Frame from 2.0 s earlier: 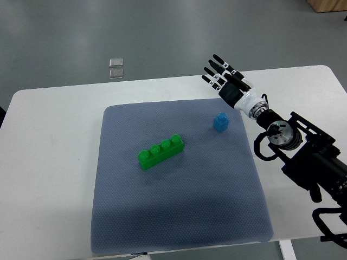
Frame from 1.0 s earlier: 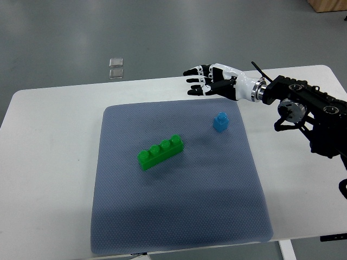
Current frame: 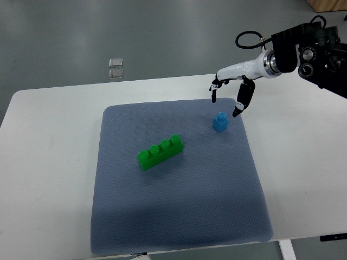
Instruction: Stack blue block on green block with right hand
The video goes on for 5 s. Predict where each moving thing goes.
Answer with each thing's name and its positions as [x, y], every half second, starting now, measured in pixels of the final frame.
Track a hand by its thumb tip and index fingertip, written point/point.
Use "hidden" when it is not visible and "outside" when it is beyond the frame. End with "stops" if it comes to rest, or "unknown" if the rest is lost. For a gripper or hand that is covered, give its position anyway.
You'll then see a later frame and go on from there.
blue block: [221, 122] [221, 122] [220, 122] [220, 122] [219, 122] [218, 122] [209, 119] [178, 116] [155, 129] [157, 137] [160, 138]
right robot hand: [234, 116]/[214, 102] [222, 126]/[206, 111] [220, 129]/[206, 116] [220, 127]/[209, 119] [218, 126]/[208, 120] [216, 127]/[207, 121] [207, 123]/[199, 118] [177, 121]/[165, 116] [154, 135]/[141, 129] [156, 142]/[144, 136] [159, 143]/[148, 137]

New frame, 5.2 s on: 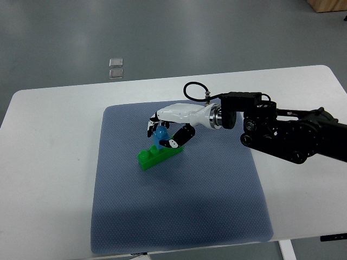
blue block: [161, 138] [165, 138] [168, 138] [167, 141] [168, 140] [166, 141] [165, 142] stops
right robot hand: [160, 142]/[149, 136] [164, 143]/[153, 138] [168, 142]/[157, 137] [166, 145]/[156, 140] [166, 144]/[156, 139] [165, 146]/[155, 140] [164, 148]/[153, 142] [163, 149]/[152, 143] [163, 151]/[152, 145] [165, 155]/[151, 145] [168, 160]/[147, 142]

